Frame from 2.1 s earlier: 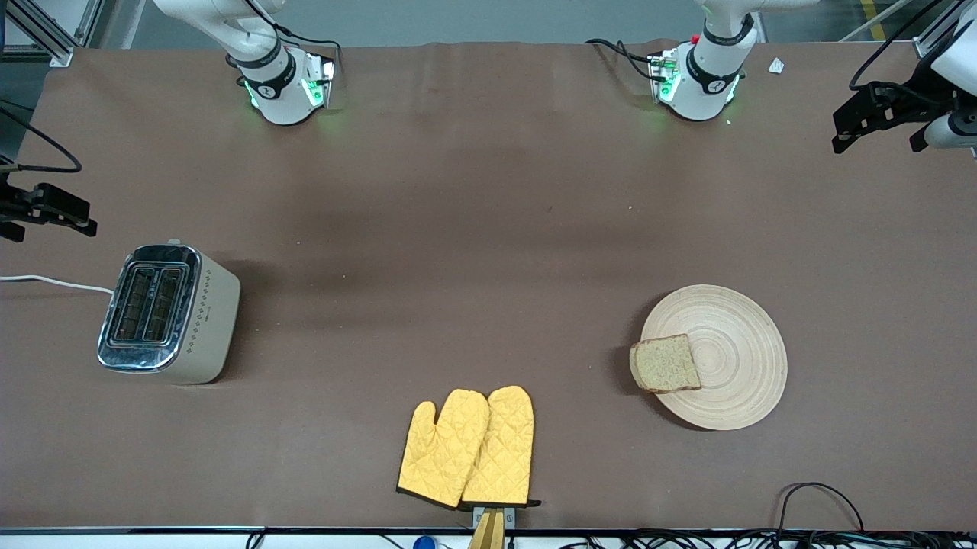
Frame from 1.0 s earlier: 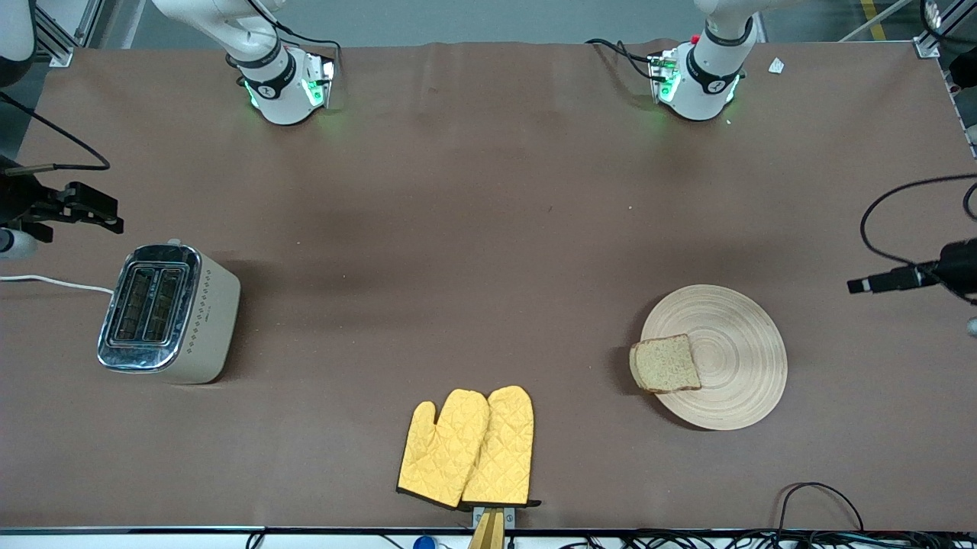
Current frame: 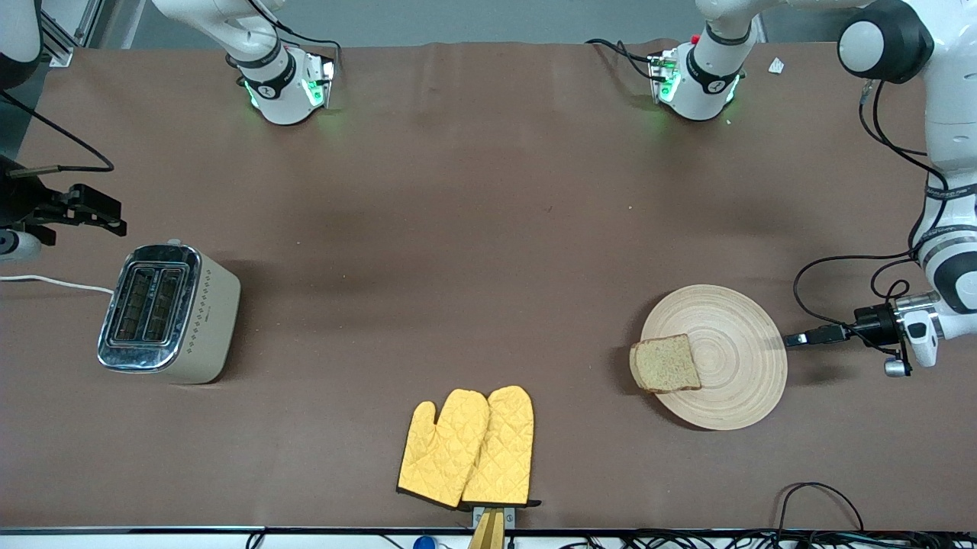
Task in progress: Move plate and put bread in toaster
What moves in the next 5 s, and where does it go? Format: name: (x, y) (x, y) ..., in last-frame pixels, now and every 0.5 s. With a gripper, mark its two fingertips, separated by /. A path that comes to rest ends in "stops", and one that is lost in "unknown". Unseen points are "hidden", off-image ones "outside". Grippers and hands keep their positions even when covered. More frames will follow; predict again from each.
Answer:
round wooden plate: (713, 357) (710, 356) (648, 335) (586, 314) (524, 294) (448, 291) (440, 302) stops
slice of bread: (666, 363) (663, 362) (600, 334) (537, 307) (473, 281) (398, 285) (389, 303) stops
robot's left gripper: (787, 343)/(791, 342) (765, 349)/(766, 349) (746, 351)/(747, 351) (696, 346)/(696, 347) (565, 307)/(566, 309) (484, 296)/(485, 298) (475, 302)/(477, 303) (498, 330)/(509, 335) (588, 370)/(606, 370) (653, 351)/(689, 345) (727, 296)/(779, 288)
robot's right gripper: (58, 239)/(123, 231) (57, 239)/(122, 231) (60, 240)/(125, 231) (81, 243)/(142, 231) (142, 258)/(194, 244) (219, 309)/(262, 305) (267, 302)/(304, 303) (314, 305)/(352, 300) (338, 305)/(371, 300) (346, 304)/(370, 301) (355, 303)/(369, 301)

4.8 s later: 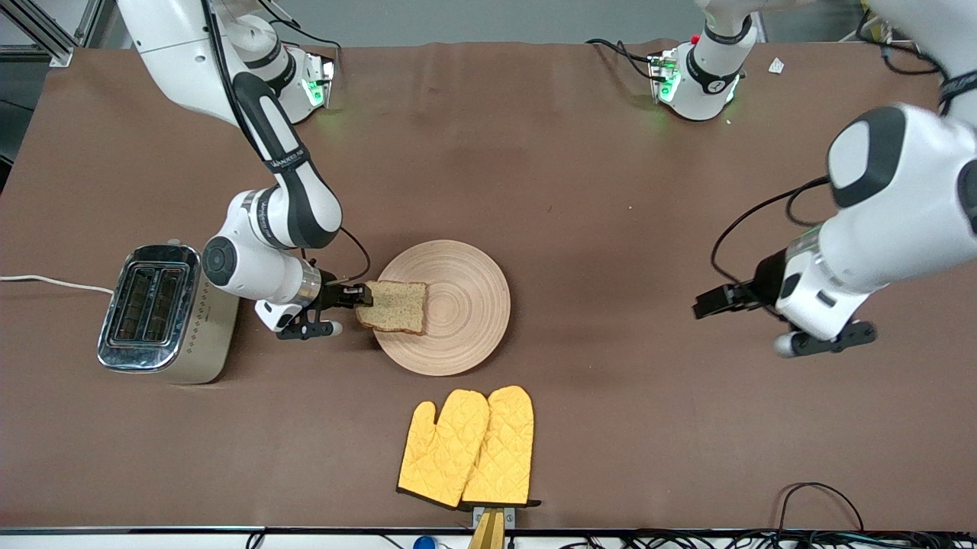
slice of bread: (392, 307) (397, 305) (396, 304) (366, 293) (292, 305) (198, 314) (141, 317) (144, 312) (145, 309) (148, 307) (154, 308)
robot's left gripper: (697, 312)/(745, 304) (790, 245)/(853, 236) (829, 188)/(899, 184) (824, 185)/(892, 182) (815, 178)/(881, 176) stops
robot's right gripper: (352, 303)/(371, 301) (364, 298)/(367, 298) (367, 295)/(370, 295) (337, 285)/(340, 285) (263, 293)/(268, 293) (153, 300)/(158, 300) (98, 298)/(104, 298) (97, 292)/(102, 293) (98, 288)/(103, 289) (99, 288)/(103, 288) (110, 296)/(113, 296)

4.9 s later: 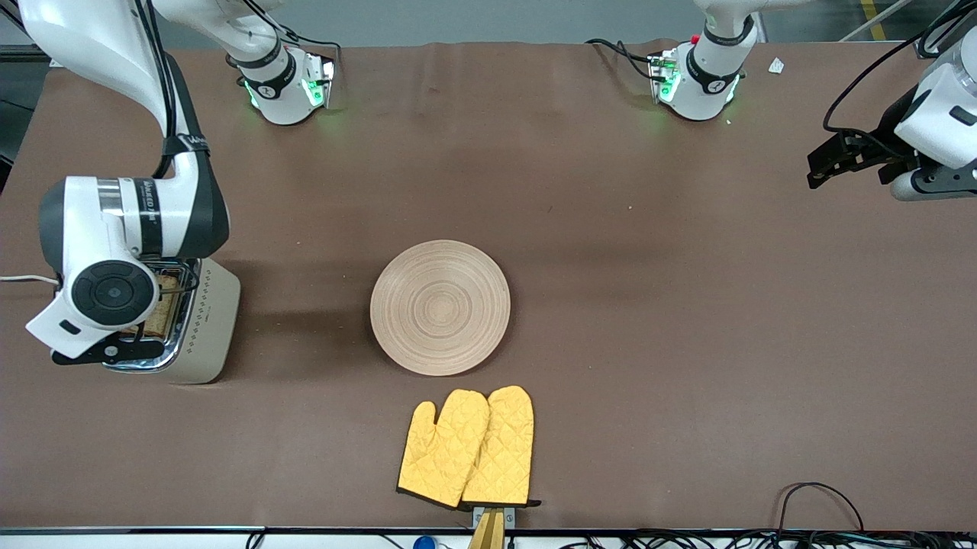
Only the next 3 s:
robot's right gripper: (106, 293)/(110, 293) (131, 303)/(136, 303) (133, 312)/(181, 309) (155, 316)/(214, 311) (50, 285)/(115, 279) (23, 238)/(90, 233) (28, 234)/(92, 228)

